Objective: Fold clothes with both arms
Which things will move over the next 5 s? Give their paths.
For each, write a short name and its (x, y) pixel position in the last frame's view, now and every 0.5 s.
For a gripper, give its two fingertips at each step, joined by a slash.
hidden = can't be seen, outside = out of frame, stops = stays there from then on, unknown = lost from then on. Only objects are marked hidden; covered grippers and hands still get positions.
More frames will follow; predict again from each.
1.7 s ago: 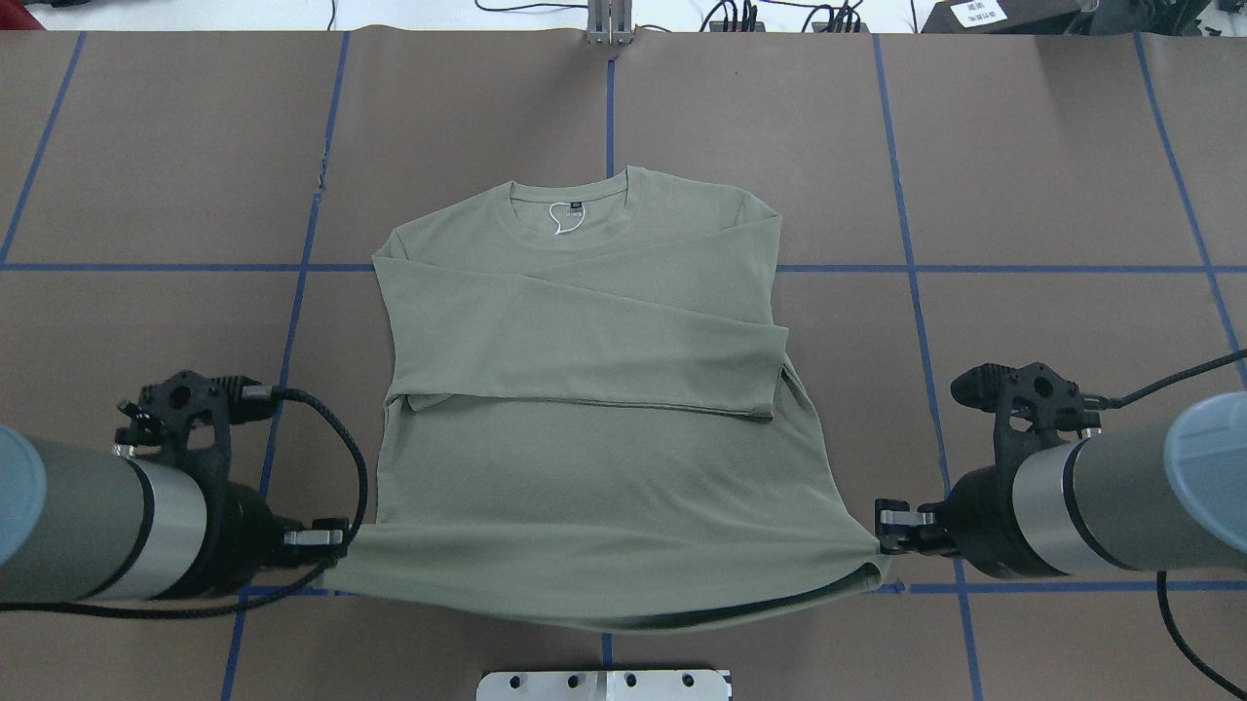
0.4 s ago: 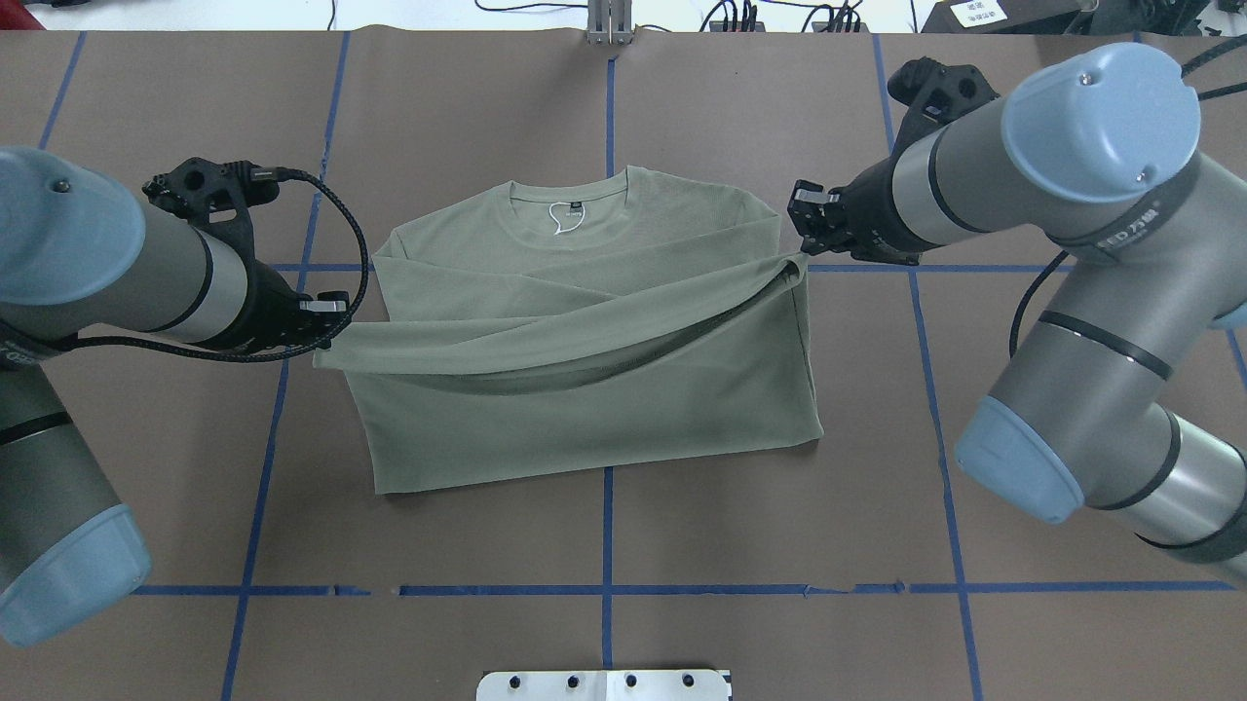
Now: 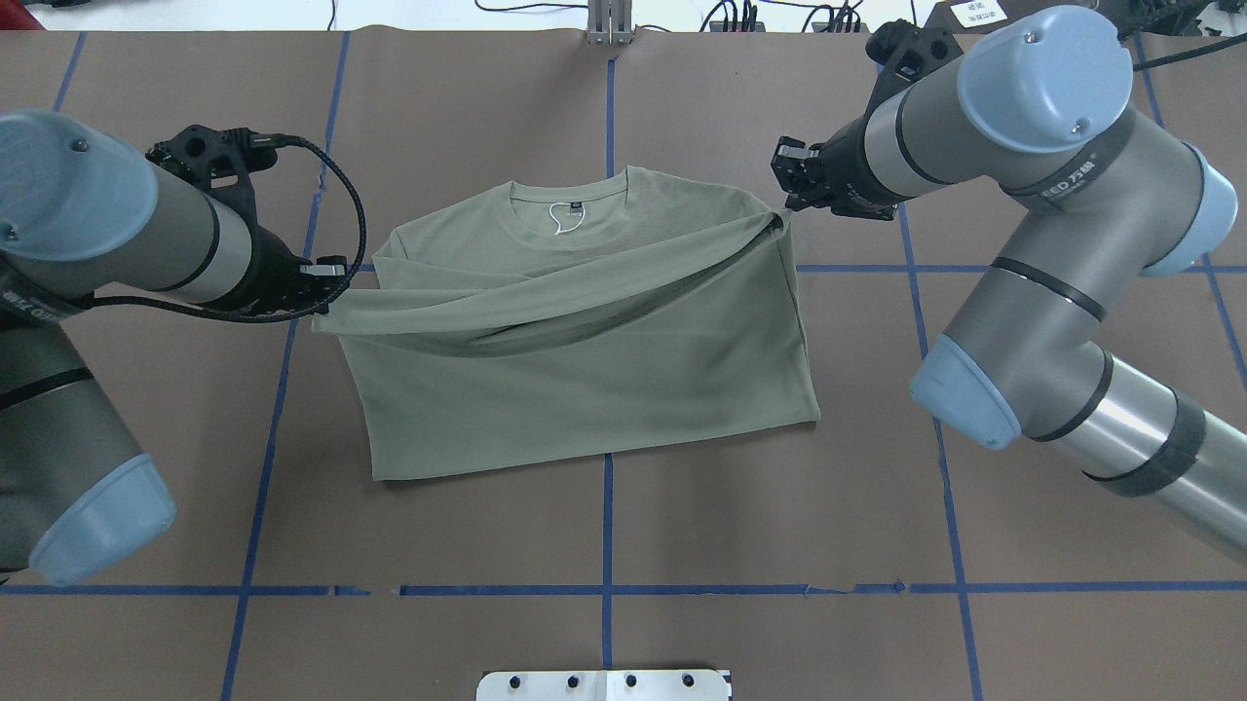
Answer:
robot's left gripper: (321, 306)/(322, 305) (335, 266)/(337, 266) (341, 243)/(343, 243) (347, 240)/(348, 239) (348, 236)/(350, 236) (354, 233)/(356, 233) (355, 232)/(357, 232) (333, 232)/(387, 220) (327, 212)/(398, 196) (331, 202)/(405, 183) (332, 198)/(408, 179)
robot's right gripper: (792, 201)/(792, 201) (770, 182)/(770, 182) (760, 172)/(760, 172) (759, 164)/(759, 164) (757, 150)/(757, 150) (767, 144)/(767, 144) (761, 145)/(761, 145) (734, 137)/(774, 156) (732, 181)/(794, 209) (781, 293)/(845, 316) (775, 335)/(838, 354)

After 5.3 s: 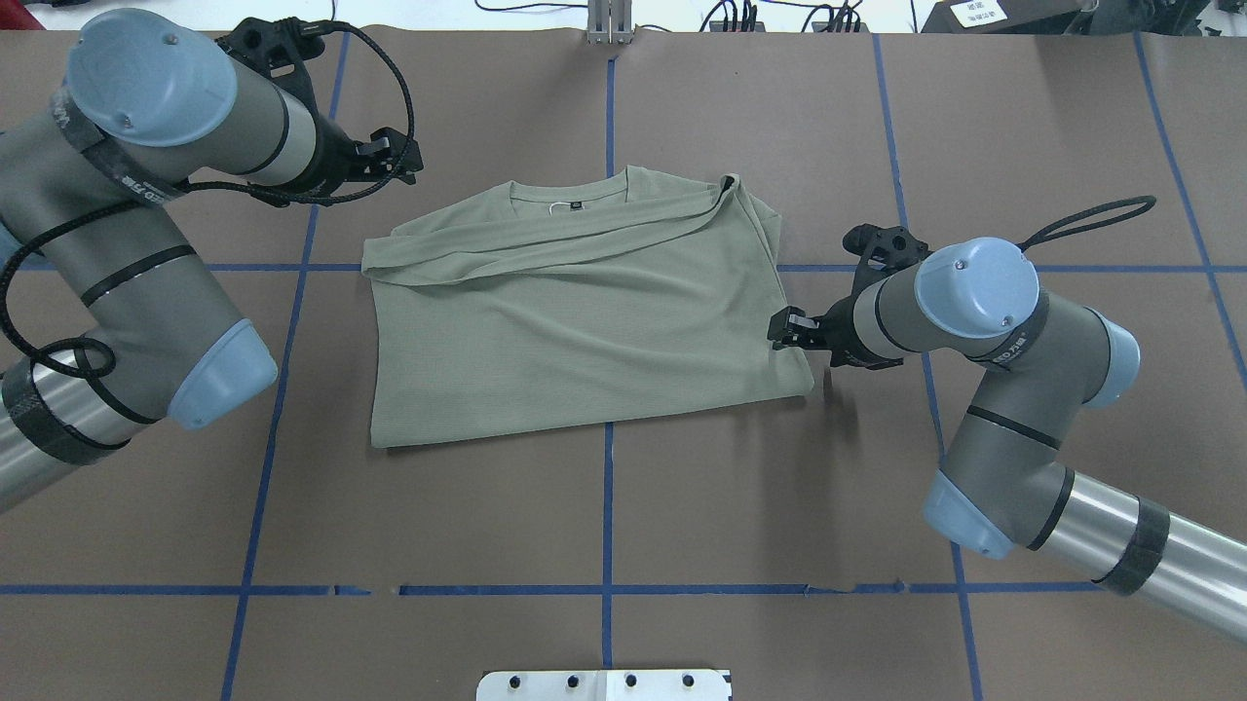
green long-sleeve shirt: (588, 310) (588, 310) (588, 310) (588, 310) (588, 310) (631, 333) (693, 374) (758, 432) (766, 452) stops
robot's left gripper: (332, 196)/(408, 177) (330, 197)/(406, 179) (328, 198)/(404, 179) (329, 197)/(405, 178) (332, 194)/(409, 174) (332, 192)/(409, 172) (331, 191)/(409, 171) (329, 189)/(407, 169) (333, 191)/(412, 172) (397, 287)/(472, 261) (486, 453)/(556, 418)
robot's right gripper: (776, 341)/(835, 358) (775, 346)/(823, 360) (766, 354)/(810, 366) (783, 360)/(785, 360) (800, 362)/(801, 362) (857, 395)/(858, 395) (934, 489)/(935, 489) (977, 602)/(979, 602) (968, 605)/(1005, 610) (943, 446)/(1018, 471) (945, 351)/(1016, 383)

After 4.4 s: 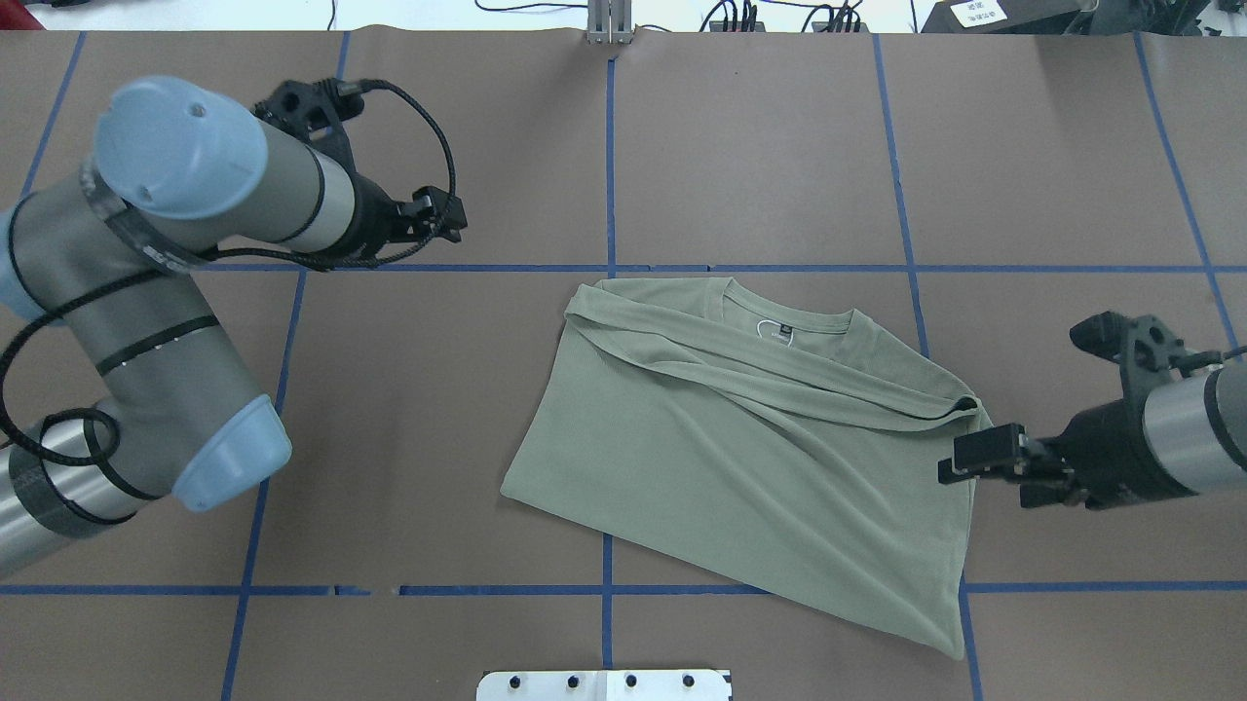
green long-sleeve shirt: (766, 452) (766, 452) (766, 452) (766, 452) (766, 452) (766, 452) (766, 452) (763, 447) (743, 430) (692, 396) (641, 362)
robot's left gripper: (382, 263)/(457, 240) (482, 440)/(552, 405) (494, 483)/(561, 447) (497, 484)/(562, 449) (496, 491)/(560, 457) (502, 495)/(557, 466) (521, 487)/(536, 480) (524, 475)/(527, 473) (495, 406)/(498, 404) (453, 308)/(456, 307) (463, 214)/(466, 213)
robot's right gripper: (942, 472)/(1016, 495) (947, 356)/(1017, 388) (941, 342)/(1011, 374) stops

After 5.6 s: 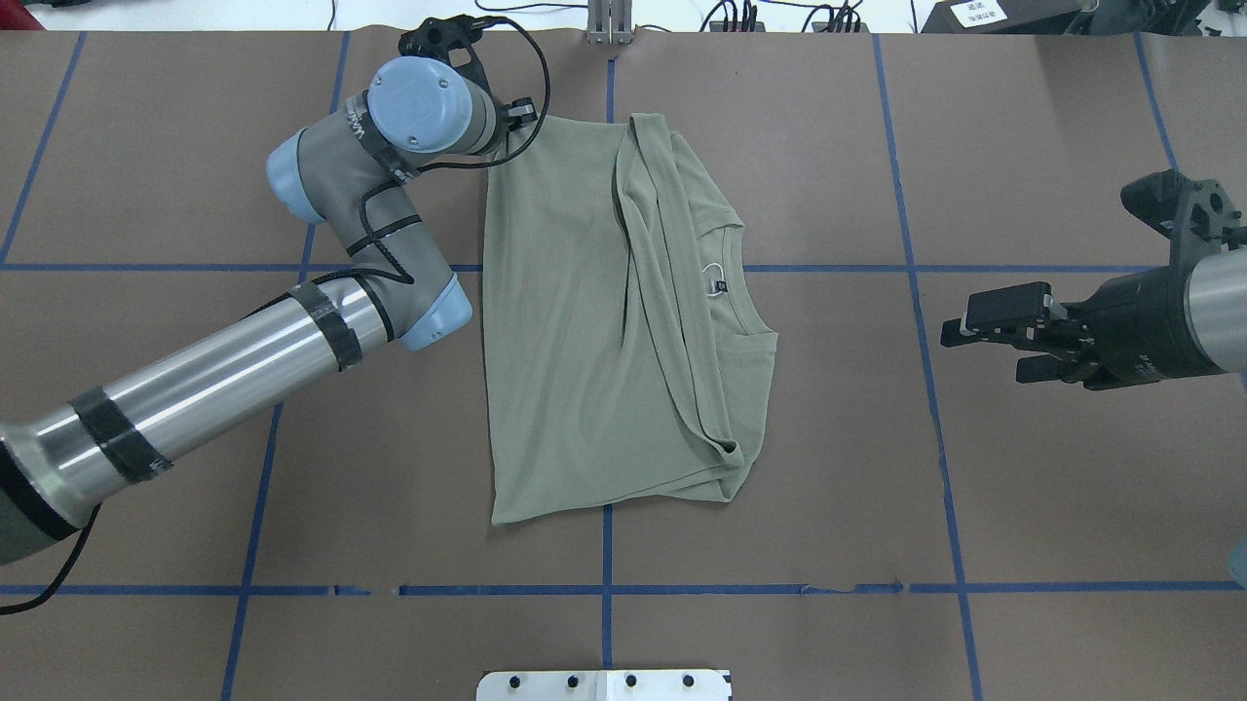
robot's left gripper: (500, 129)/(503, 128) (508, 109)/(520, 106) (479, 101)/(532, 90) (430, 133)/(494, 122) (377, 159)/(447, 149) (332, 178)/(407, 173) (323, 188)/(398, 182) stops
robot's right gripper: (944, 336)/(1014, 369) (945, 334)/(1014, 368) (934, 329)/(1004, 361) (902, 341)/(974, 364) (766, 343)/(846, 349) (679, 386)/(755, 374) (654, 425)/(723, 402) (650, 419)/(695, 400) (665, 416)/(689, 406) (677, 418)/(699, 408) (698, 417)/(700, 416)

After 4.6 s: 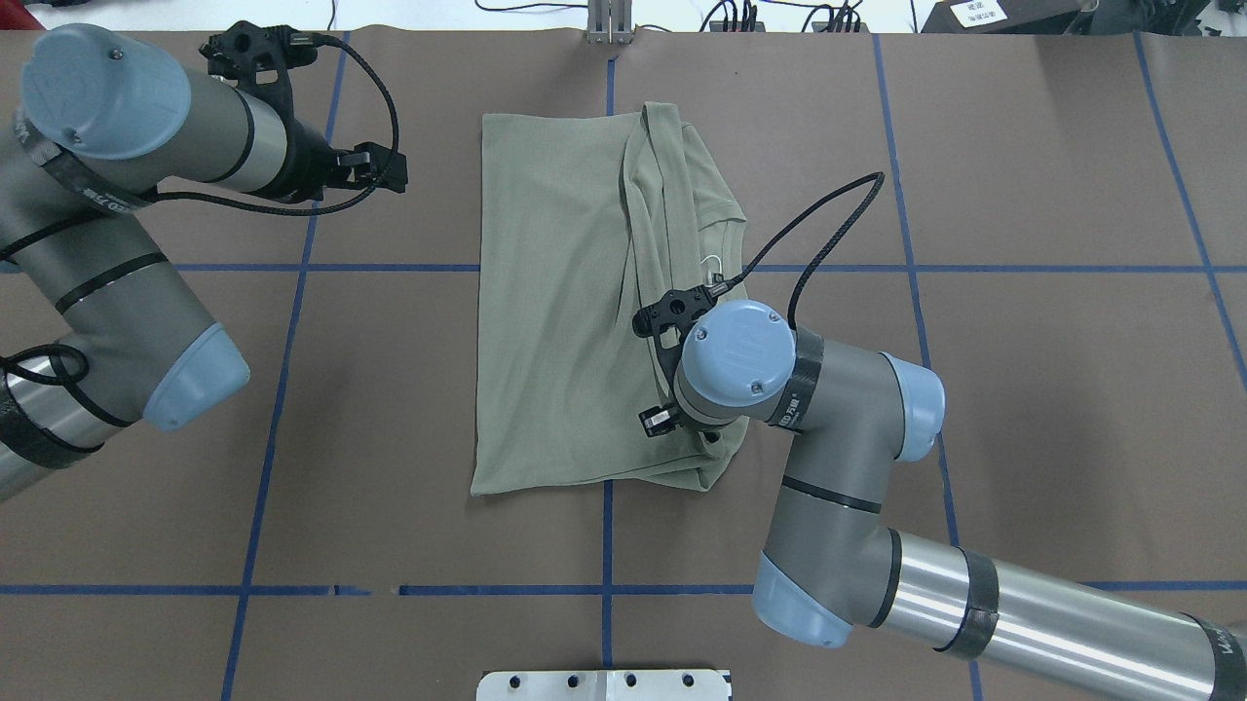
robot's left gripper: (325, 191)/(400, 184) (326, 193)/(401, 186) (328, 192)/(403, 185) (331, 192)/(405, 184) (334, 188)/(408, 182) (342, 174)/(419, 167) (351, 163)/(428, 156) (352, 159)/(430, 152) (353, 155)/(431, 147) stops
robot's right gripper: (680, 418)/(701, 409) (698, 417)/(700, 416) (744, 426)/(745, 426) (774, 443)/(799, 435) (741, 394)/(816, 375) (686, 280)/(758, 267) (673, 200)/(739, 188) (653, 168)/(713, 156) (660, 163)/(679, 159) (664, 161)/(670, 159) (639, 156)/(669, 150)

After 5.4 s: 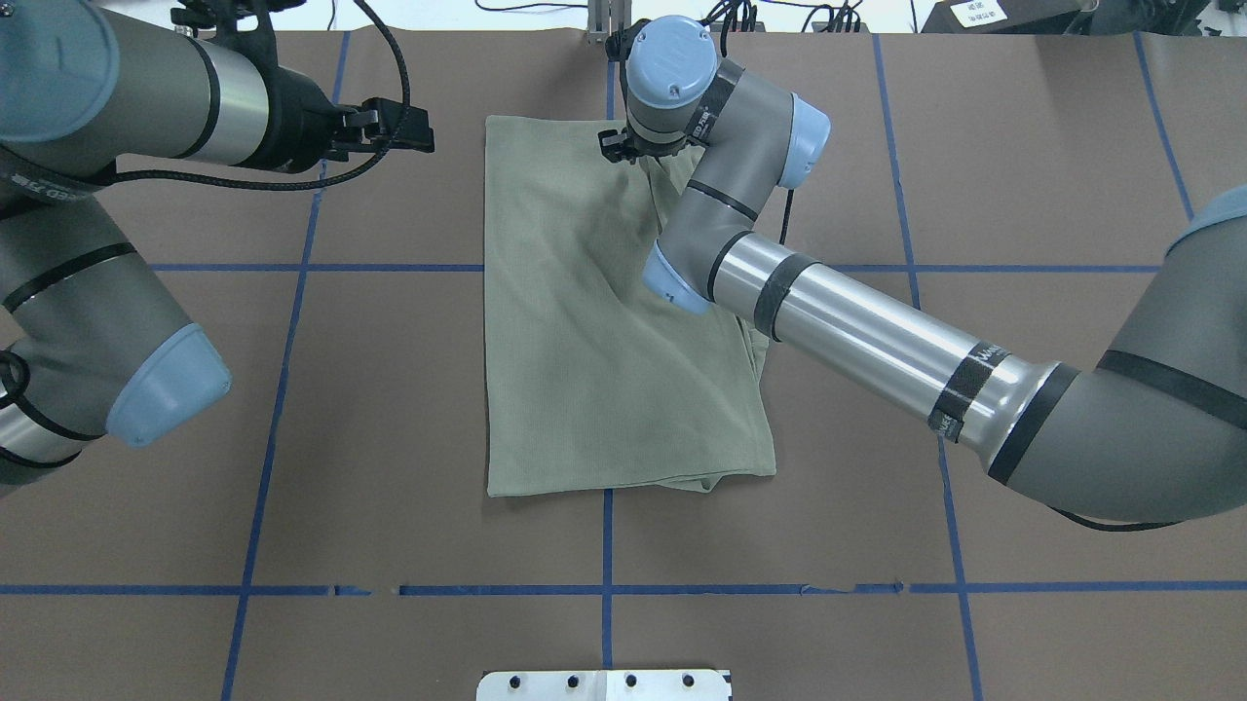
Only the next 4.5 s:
robot's right gripper: (634, 157)/(673, 148) (643, 160)/(675, 153) (644, 163)/(678, 156) (636, 162)/(668, 155) (640, 166)/(671, 159) (656, 160)/(657, 159) (678, 132)/(679, 132) (737, 123)/(737, 123) (713, 112)/(748, 102) (675, 111)/(741, 95)

